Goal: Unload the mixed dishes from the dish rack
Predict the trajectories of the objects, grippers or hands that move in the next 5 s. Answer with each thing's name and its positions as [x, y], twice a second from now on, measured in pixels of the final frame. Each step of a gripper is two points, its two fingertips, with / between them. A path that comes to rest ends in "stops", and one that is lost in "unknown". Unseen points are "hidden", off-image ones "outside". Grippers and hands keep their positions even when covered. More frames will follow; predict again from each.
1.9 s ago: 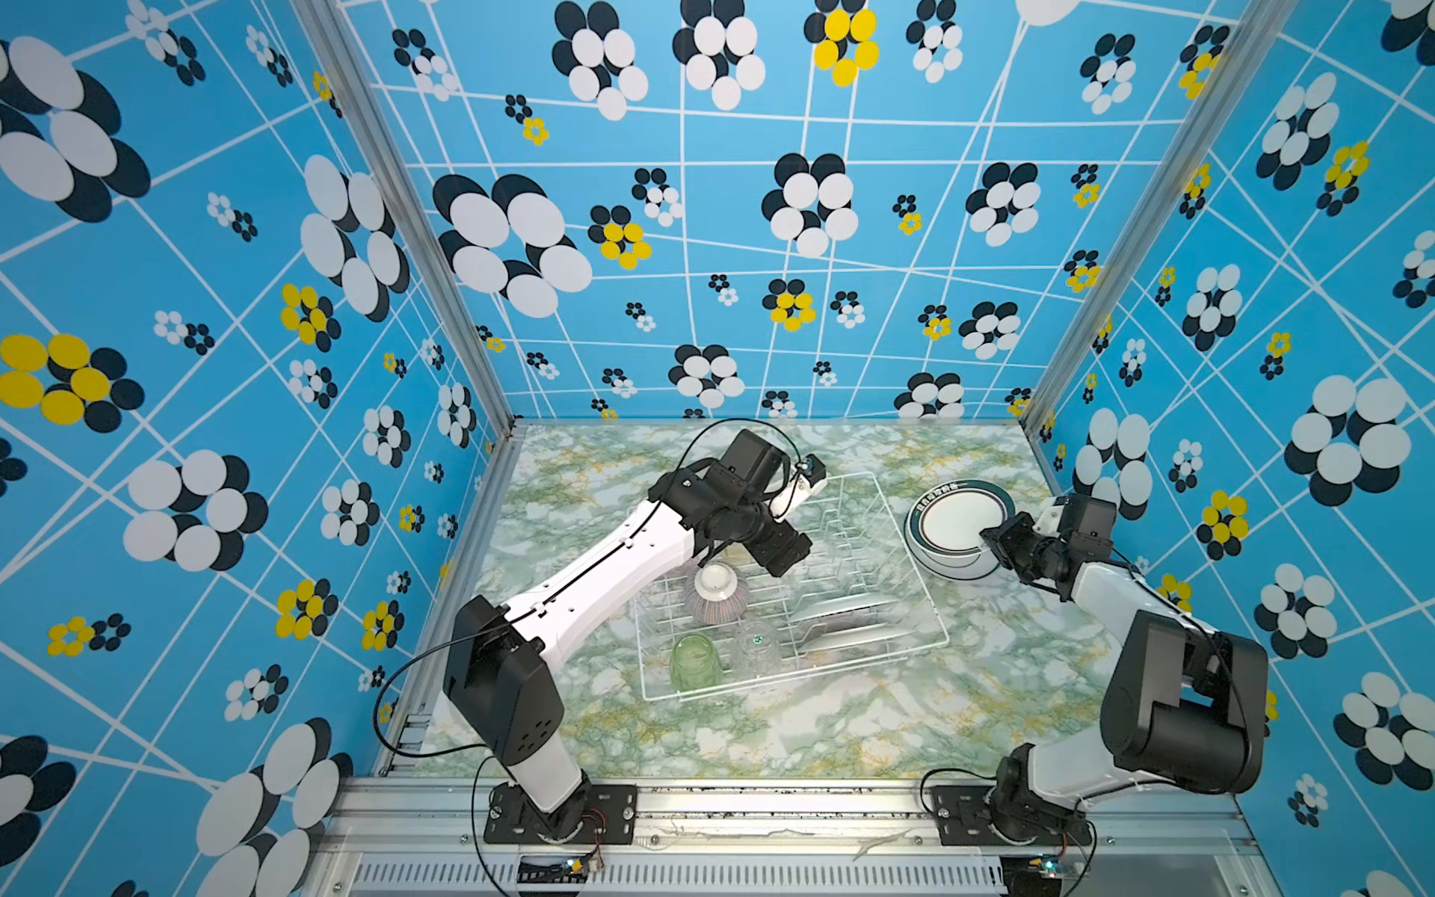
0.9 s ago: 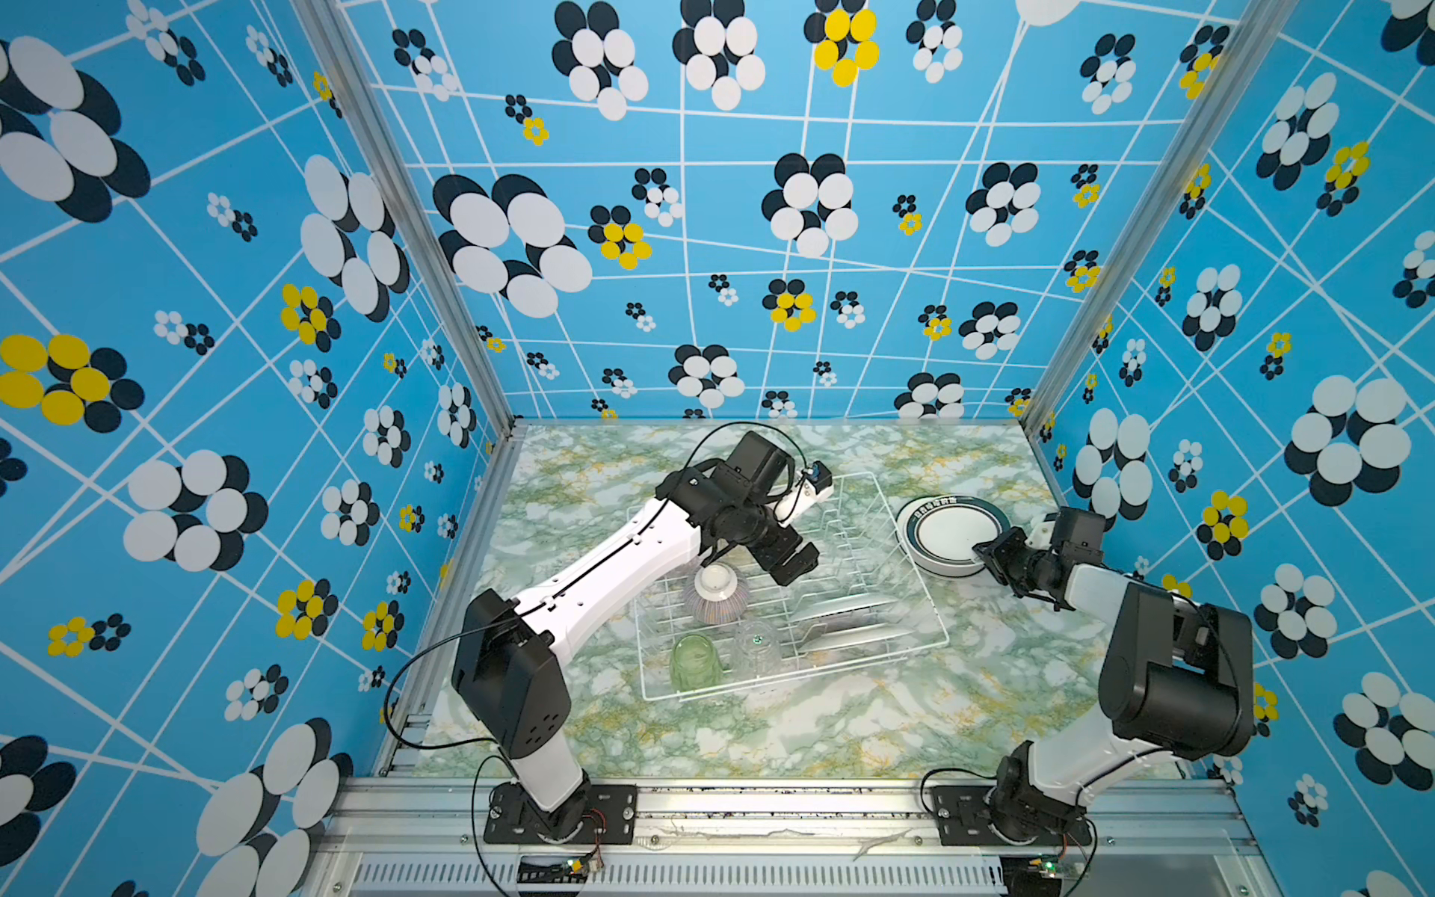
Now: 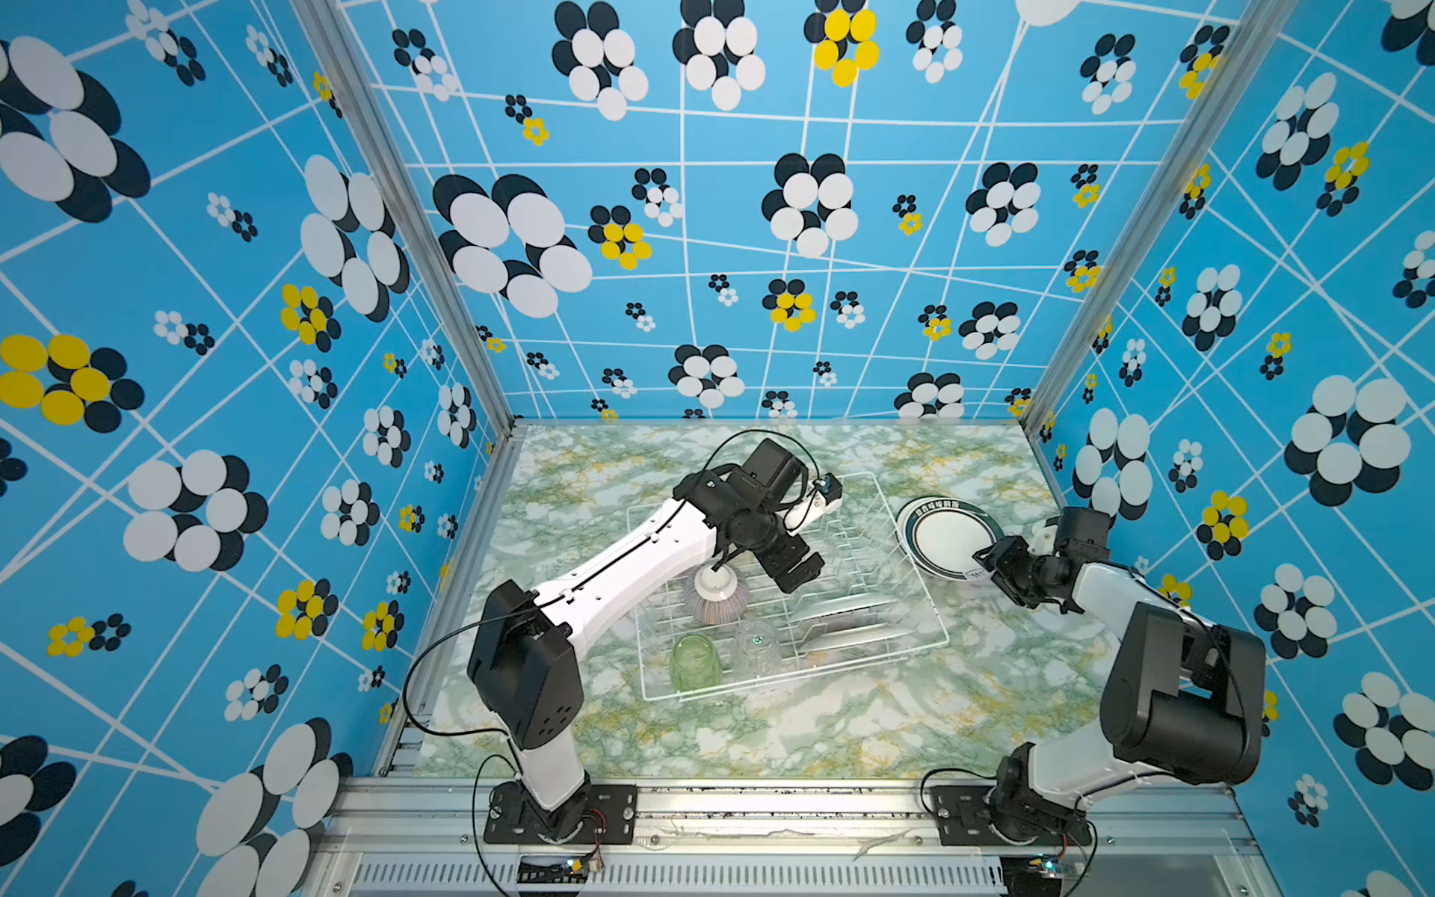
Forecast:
green-rimmed plate with red ring: [843, 614] [843, 614] [843, 614] [843, 614] [843, 614] [843, 614] [843, 614] [843, 603] [842, 598] [841, 589] [841, 565]
robot's left gripper: [782, 529]/[816, 575] [785, 527]/[818, 574] [785, 530]/[818, 576] [785, 530]/[818, 577] [811, 560]/[834, 608] [831, 575]/[845, 607] [834, 589]/[846, 618] [835, 584]/[841, 598] [828, 579]/[830, 585] [829, 579]/[830, 583] [828, 559]/[830, 563]
robot's right gripper: [976, 556]/[992, 576] [988, 549]/[1015, 572] [969, 541]/[1000, 559] [968, 543]/[1001, 561] [983, 512]/[1017, 530] [961, 521]/[995, 537] [956, 526]/[989, 542] stops

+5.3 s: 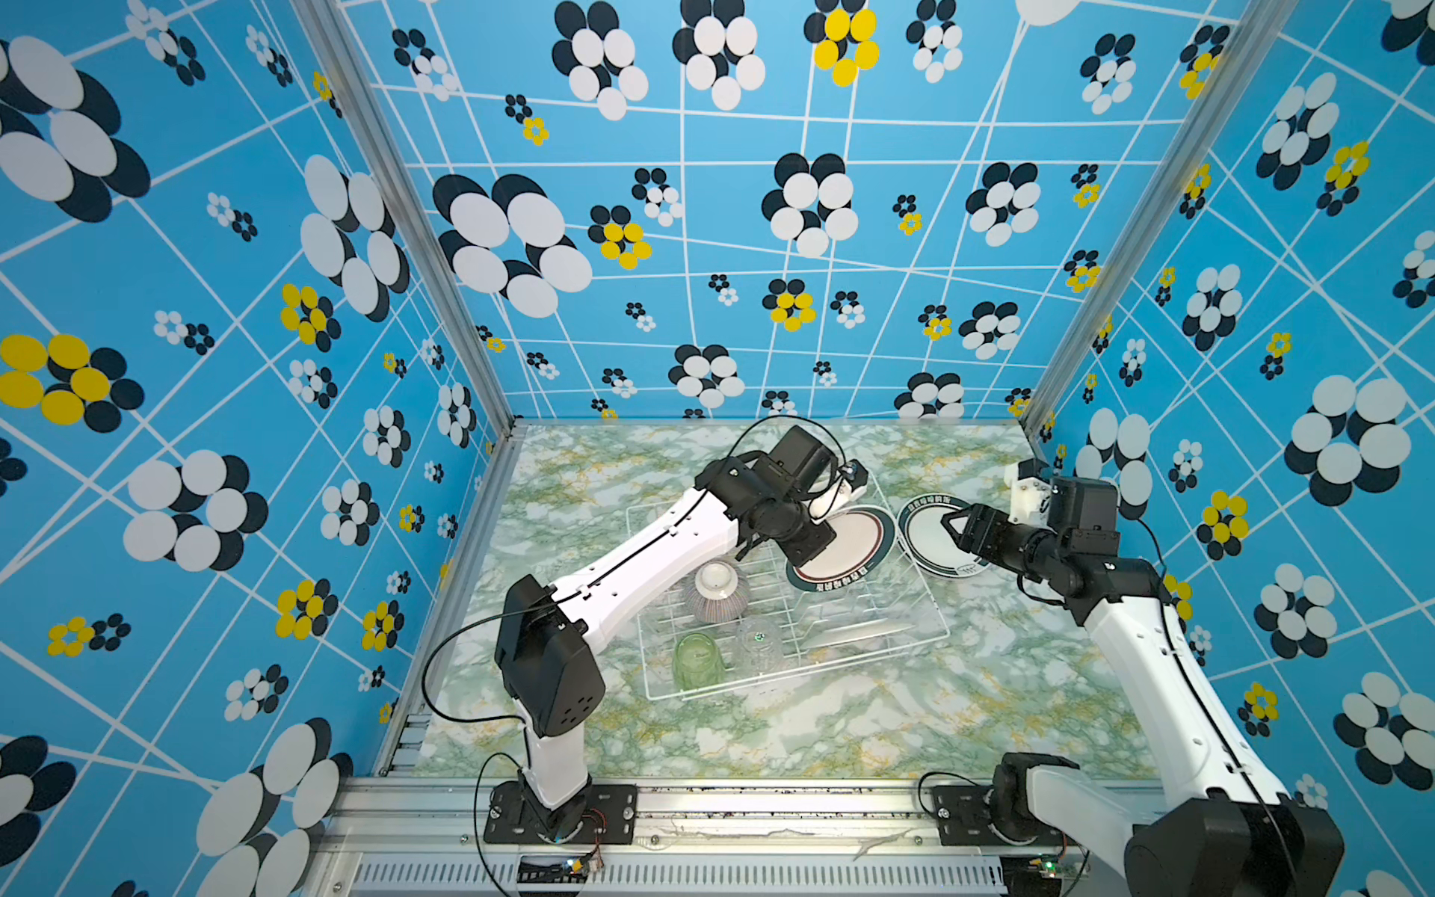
green-rimmed plate with red ring: [841, 549] [842, 517] [863, 502] [866, 493] [867, 486] [888, 475] [955, 469] [980, 500] [968, 515] [959, 522] [955, 532]
robot's left gripper: [817, 536]/[820, 539] [812, 510]/[815, 513] [829, 499]/[832, 501] [836, 491]/[838, 492] [831, 489]/[845, 495] [799, 496]/[821, 506] [728, 500]/[755, 508] [694, 498]/[723, 504] stops
robot's right gripper: [943, 519]/[973, 533] [913, 517]/[932, 524] [902, 510]/[913, 515] [898, 503]/[900, 503] [895, 500]/[896, 500] [902, 494]/[903, 494] [986, 486]/[988, 487] [1000, 519]/[1002, 521] [982, 532]/[984, 535] [974, 537]/[975, 539] [967, 554]/[974, 566]

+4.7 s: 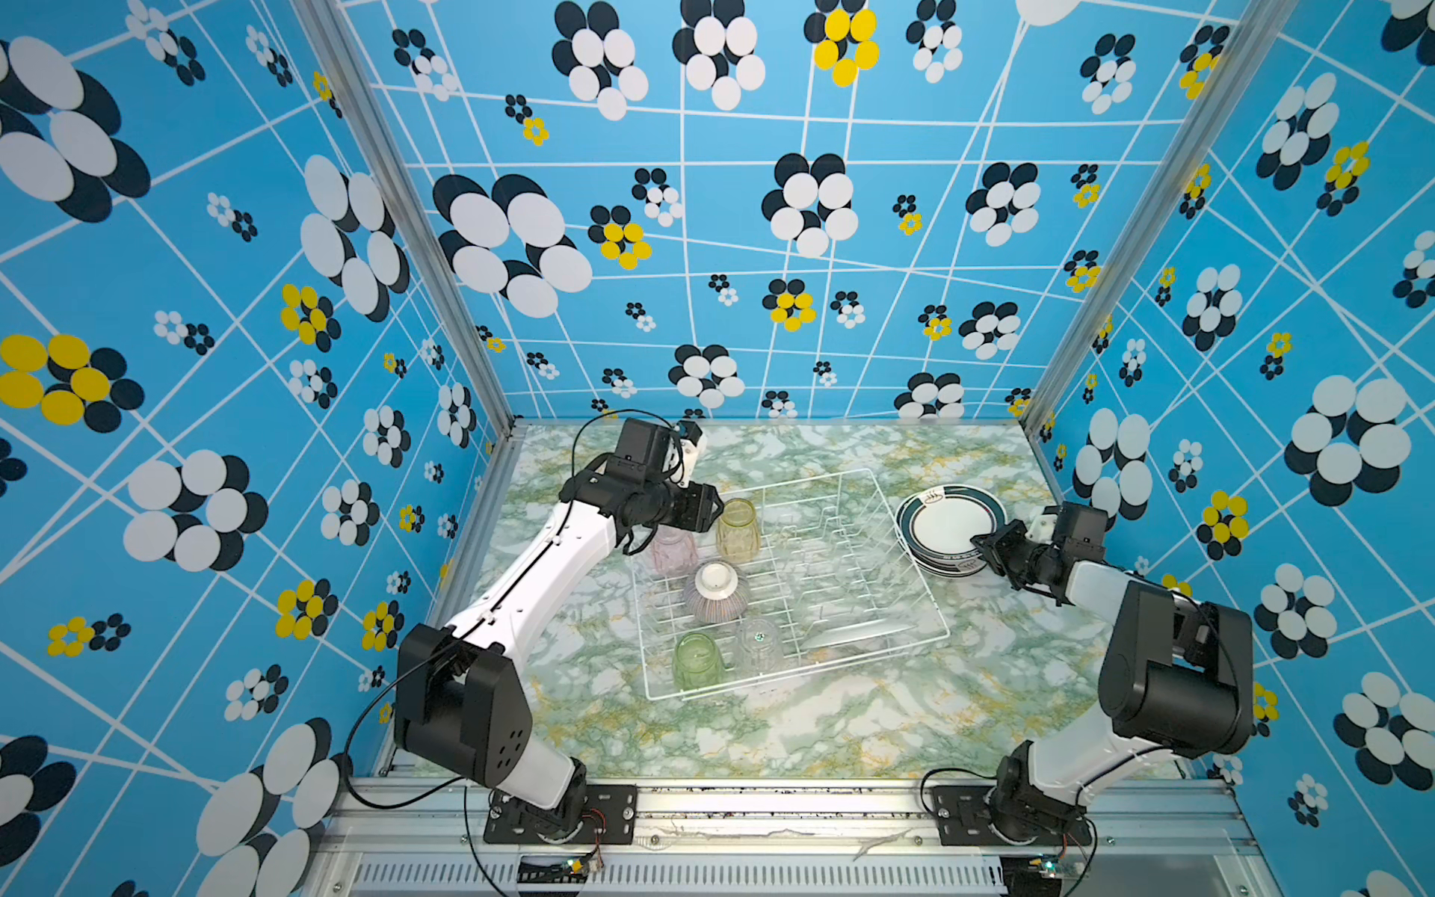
robot's left gripper: [693, 503]/[722, 509] [692, 507]/[721, 512] [687, 511]/[716, 517] [661, 525]/[690, 527] [653, 523]/[683, 524] [649, 525]/[678, 526] [648, 525]/[677, 525] [649, 525]/[677, 525] [643, 530]/[669, 530] [618, 564]/[645, 560] [630, 577]/[653, 572]
robot's right gripper: [972, 539]/[974, 543] [968, 552]/[980, 569] [975, 562]/[995, 583] [996, 548]/[1030, 574] [978, 540]/[1013, 563] [968, 539]/[1005, 560] [963, 539]/[1000, 559] [959, 536]/[995, 557] [972, 527]/[1010, 546] [916, 526]/[936, 532] [897, 539]/[912, 543]

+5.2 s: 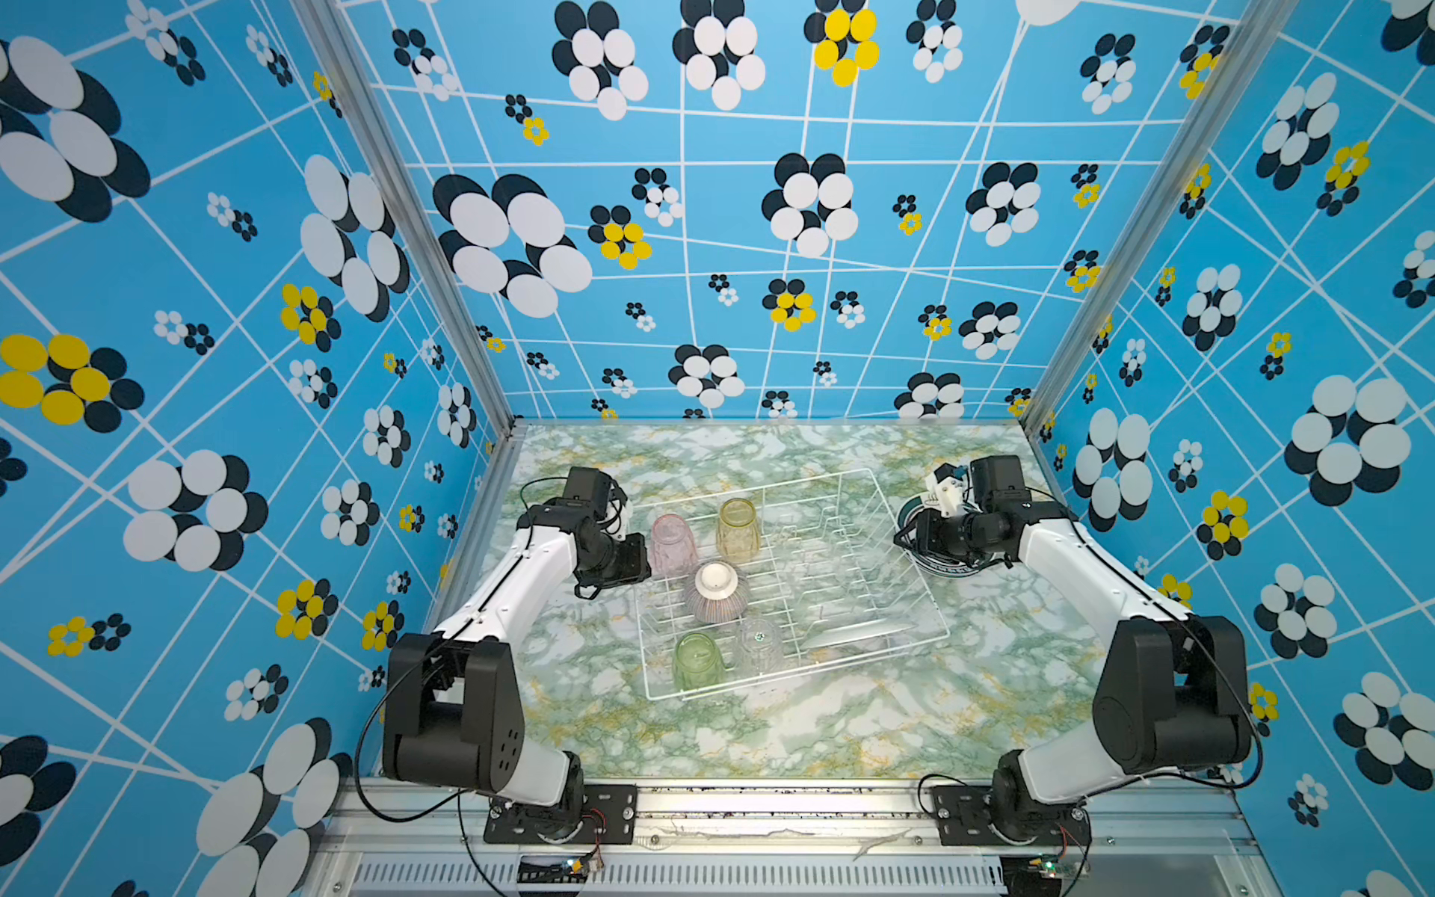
white plate with central characters: [852, 639] [848, 647] [843, 640] [842, 629] [841, 617] [841, 614] stops
green glass cup: [697, 657] [692, 657] [686, 640] [687, 630] [688, 619] stops
pink ribbed bowl: [717, 590] [717, 590] [715, 579] [715, 570] [715, 561] stops
pink glass cup: [670, 545] [676, 541] [679, 528] [679, 519] [679, 511] [679, 509] hidden [679, 509] stops
clear glass cup: [758, 641] [752, 645] [749, 633] [749, 623] [749, 613] stops
robot's left gripper: [635, 577]/[650, 574] [642, 571]/[644, 570] [645, 553]/[647, 552] [647, 537]/[649, 536] [643, 532]/[659, 529] [615, 518]/[646, 516] [765, 538]/[788, 566] [827, 592]/[842, 627] [841, 606]/[851, 632] [836, 586]/[844, 606] [827, 585]/[832, 595]
robot's right gripper: [895, 540]/[910, 545] [888, 537]/[898, 540] [894, 534]/[896, 535] [891, 517]/[893, 518] [890, 514]/[892, 514] [878, 494]/[907, 499] [911, 498]/[945, 504] [931, 508]/[967, 516] [932, 513]/[968, 521] stops

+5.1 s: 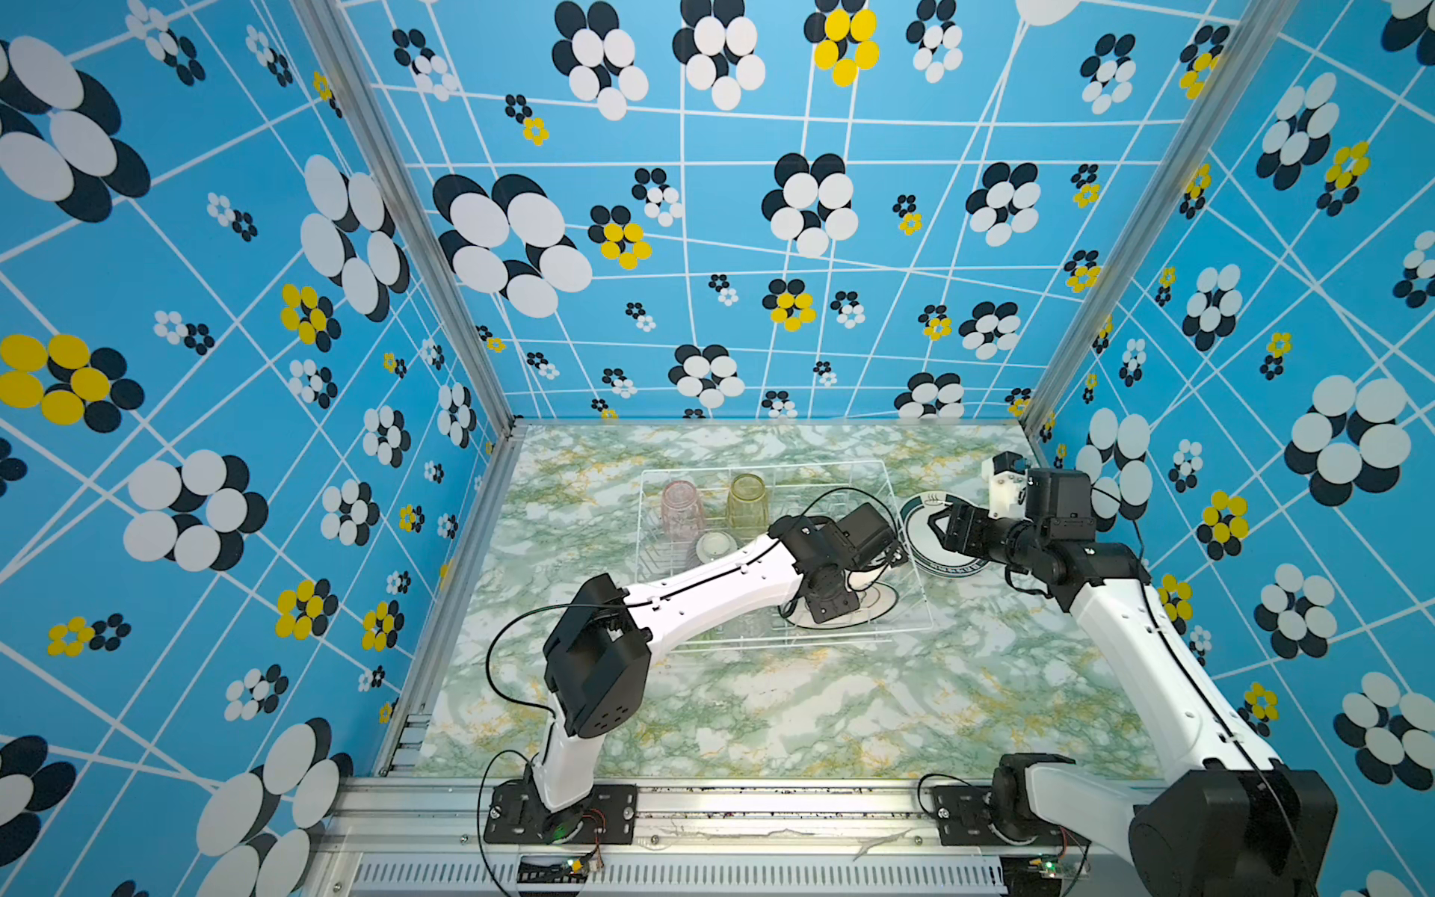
white plate with central characters: [841, 603] [843, 599] [830, 568] [814, 529] [836, 515] [859, 500] [861, 499] [896, 480] [940, 485] [975, 511] [968, 522]
robot's left gripper: [828, 585]/[831, 592] [830, 585]/[831, 589] [829, 568]/[831, 573] [788, 522]/[791, 525] [805, 504]/[807, 505] [827, 501]/[829, 501] [829, 498]/[839, 502] [786, 499]/[810, 508] [649, 505]/[681, 505] [640, 516]/[671, 514] [643, 516]/[673, 514]
robot's right gripper: [931, 520]/[966, 529] [931, 519]/[966, 528] [929, 519]/[963, 528] [914, 515]/[935, 521] [896, 509]/[904, 510] [894, 503]/[897, 504] [895, 502]/[896, 502] [912, 494]/[913, 495] [1000, 493]/[1001, 495] [1000, 528]/[1001, 530] [993, 539]/[994, 541]

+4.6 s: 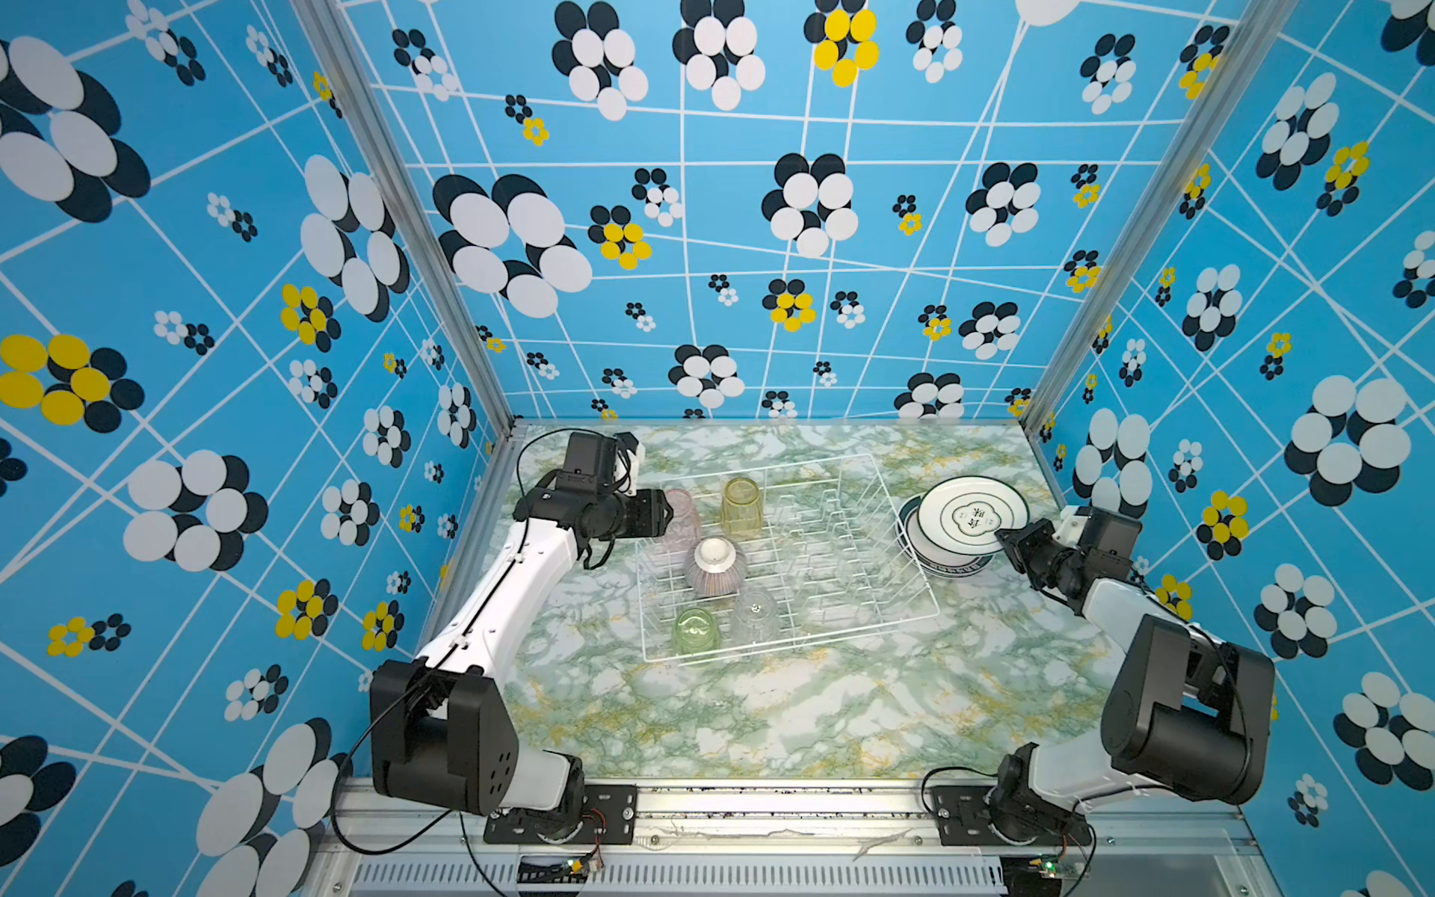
white plate with central characters: [973, 516] [966, 525] [962, 531] [959, 537] [957, 540] [957, 540] [955, 538] stops
robot's left gripper: [641, 516]/[672, 514] [643, 516]/[673, 514] [644, 517]/[674, 515] [643, 520]/[674, 518] [641, 522]/[672, 519] [642, 523]/[672, 520] [636, 524]/[666, 521] [635, 527]/[664, 523] [635, 528]/[665, 524] [630, 539]/[647, 536] [637, 555]/[652, 553]
robot's right gripper: [998, 532]/[999, 534] [992, 541]/[993, 543] [987, 548]/[988, 550] [980, 558]/[984, 566] [980, 560]/[990, 576] [985, 552]/[1011, 579] [973, 542]/[1006, 567] [961, 535]/[996, 557] [960, 539]/[996, 561] [975, 512]/[1004, 528] [923, 532]/[937, 539]

